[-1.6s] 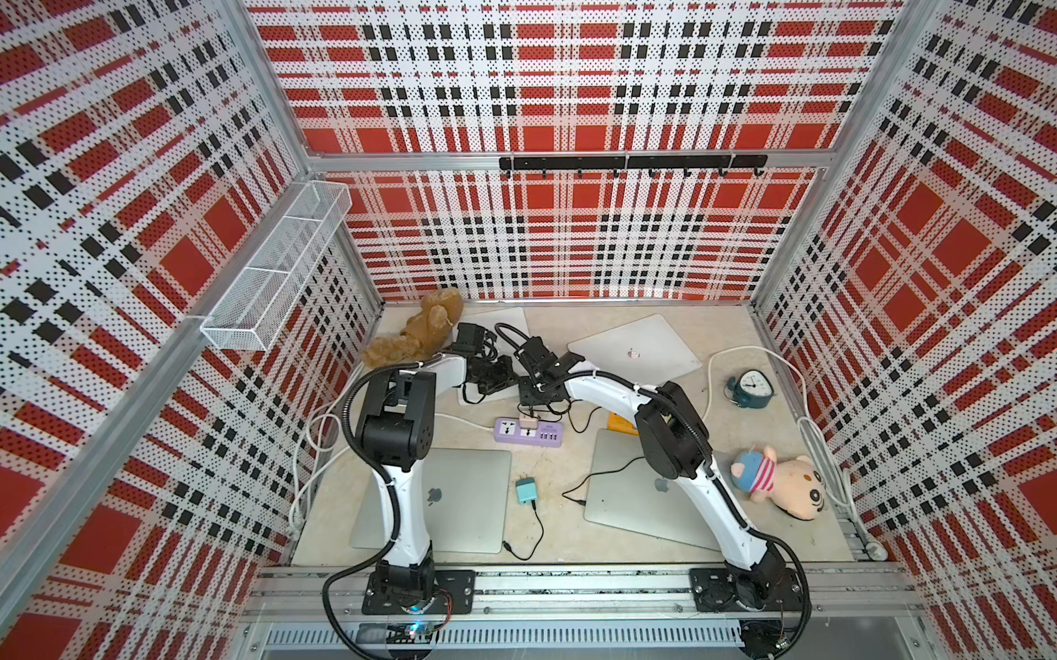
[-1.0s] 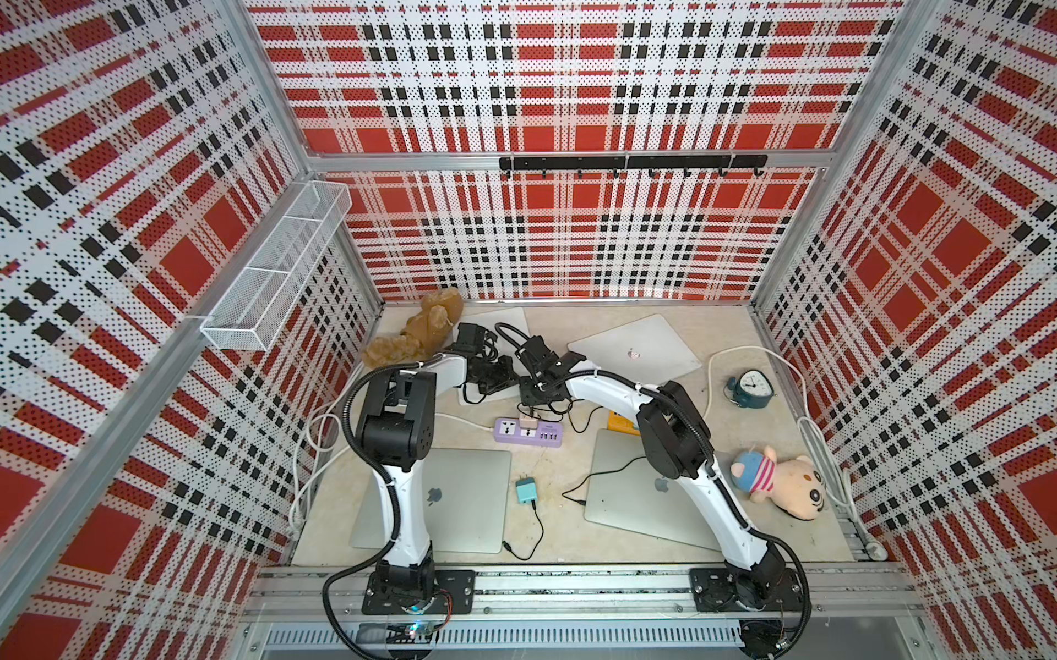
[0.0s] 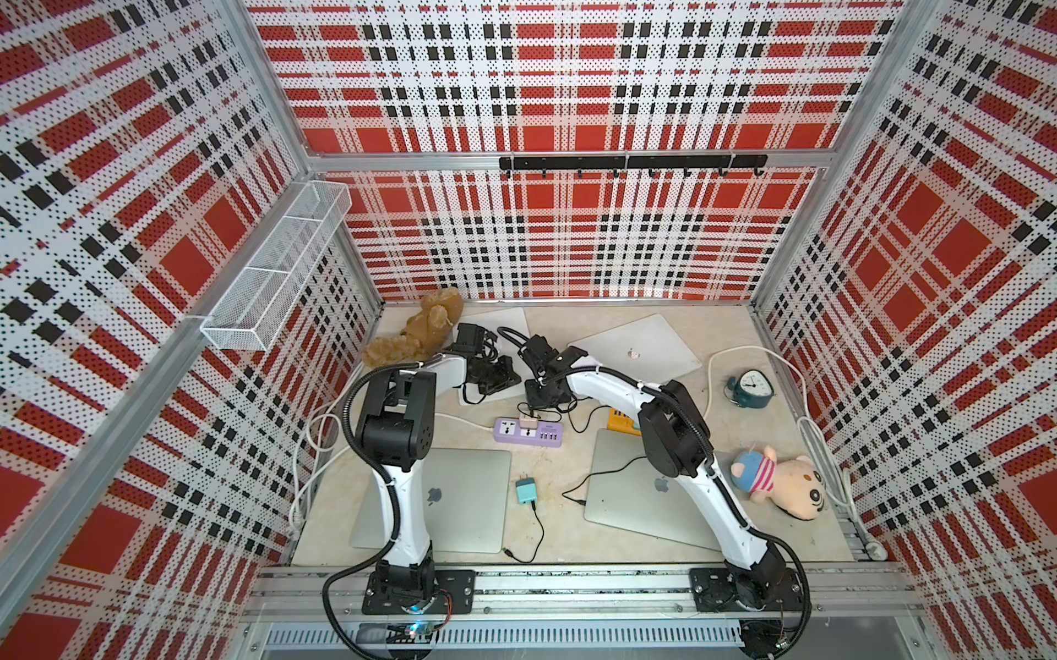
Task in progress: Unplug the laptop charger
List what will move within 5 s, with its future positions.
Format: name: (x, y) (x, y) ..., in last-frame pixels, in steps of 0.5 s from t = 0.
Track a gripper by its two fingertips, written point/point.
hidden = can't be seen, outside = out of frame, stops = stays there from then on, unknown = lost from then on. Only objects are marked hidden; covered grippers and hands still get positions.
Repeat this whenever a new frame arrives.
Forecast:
robot's right gripper: (540, 402)/(540, 402) (541, 394)/(548, 394) (530, 386)/(539, 385) (521, 390)/(531, 390) (523, 394)/(533, 393) stops

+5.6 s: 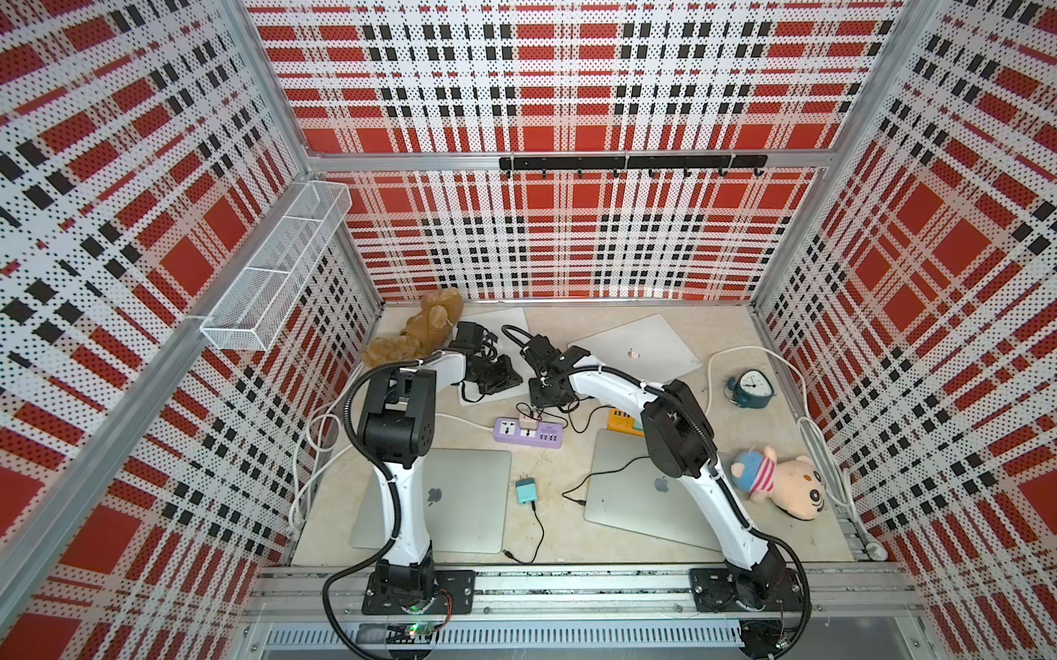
robot's left gripper: (520, 383)/(522, 382) (511, 388)/(519, 385) (493, 379)/(509, 374) (501, 396)/(523, 393) (511, 405)/(539, 404) (516, 415)/(545, 417) stops
robot's right gripper: (539, 401)/(549, 400) (546, 394)/(559, 393) (556, 395)/(571, 396) (568, 413)/(583, 413) (570, 420)/(584, 421) (569, 422)/(583, 423) (568, 425)/(582, 426) (569, 427)/(583, 428) (570, 430)/(584, 431) (557, 431)/(570, 433) (553, 435)/(554, 436)

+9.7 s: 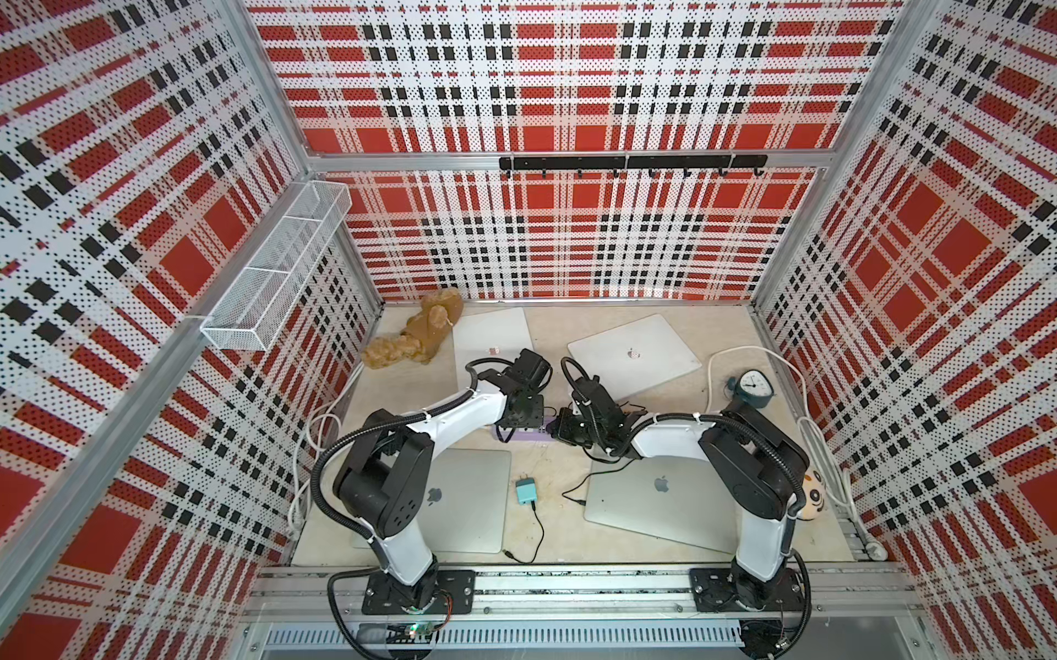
pale charger with short black cable: hidden (527, 419) (525, 408) (525, 400) (534, 401) (544, 395) (538, 404) (535, 408) (534, 408) (534, 406) (543, 401)
robot's left gripper: (519, 418)/(536, 418) (518, 414)/(535, 415) (524, 402)/(541, 401) (518, 392)/(535, 392) (531, 398)/(547, 398) (540, 392)/(556, 393) (536, 399)/(551, 400) (527, 411)/(547, 413) (523, 408)/(543, 410) (529, 412)/(538, 412) (535, 407)/(543, 407)
robot's right gripper: (549, 432)/(549, 432) (549, 431)/(549, 431) (547, 432)/(548, 432) (554, 441)/(554, 441) (561, 429)/(561, 430) (575, 427)/(575, 427) stops

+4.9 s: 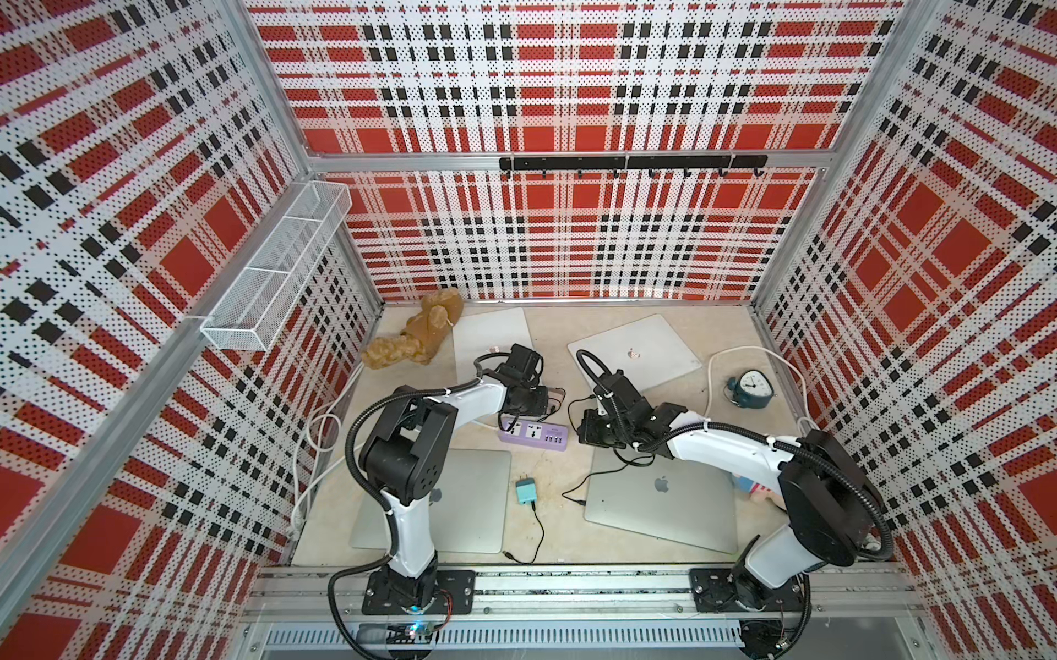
robot's left gripper: (536, 406)/(543, 406) (540, 394)/(550, 394) (564, 393)/(574, 395) (554, 398)/(564, 399) (554, 385)/(570, 391) (570, 430)/(581, 460) (582, 467)/(582, 499) (577, 476)/(574, 503) (574, 489)/(571, 509) (579, 495)/(575, 512) (582, 497)/(579, 513)
robot's right gripper: (579, 431)/(580, 431) (587, 429)/(587, 429) (599, 420)/(599, 420) (608, 421)/(608, 421) (638, 414)/(639, 414) (654, 450)/(655, 451) (649, 467)/(650, 468) (639, 486)/(640, 486) (639, 492)/(640, 493) stops

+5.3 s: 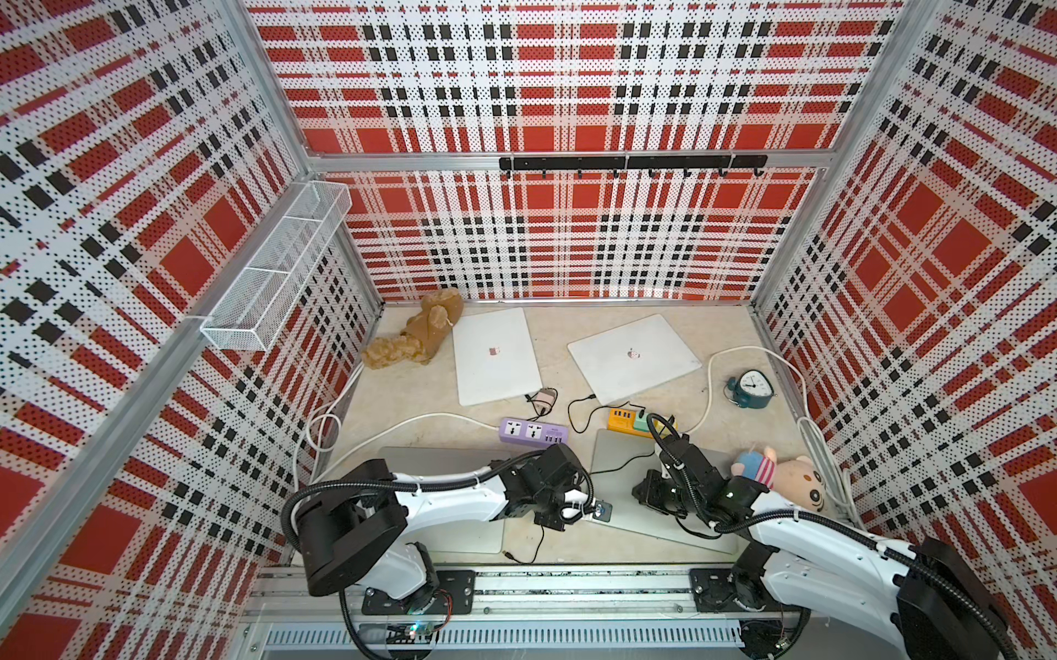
robot's left gripper: (580, 501)/(577, 514) (581, 496)/(579, 508) (583, 498)/(581, 507) (582, 501)/(582, 506) (581, 501)/(581, 504) (581, 500)/(580, 503) (579, 499)/(579, 503) (577, 498)/(576, 502) (578, 484)/(577, 492) (586, 460)/(588, 479) (609, 422)/(610, 423)
robot's right gripper: (633, 493)/(635, 494) (629, 492)/(631, 493) (634, 500)/(636, 501) (634, 505)/(636, 506) (635, 504)/(636, 505) (635, 504)/(637, 505) (637, 505)/(638, 506) (638, 505)/(639, 506) (642, 505)/(644, 506) (656, 484)/(659, 485) (679, 454)/(689, 458)

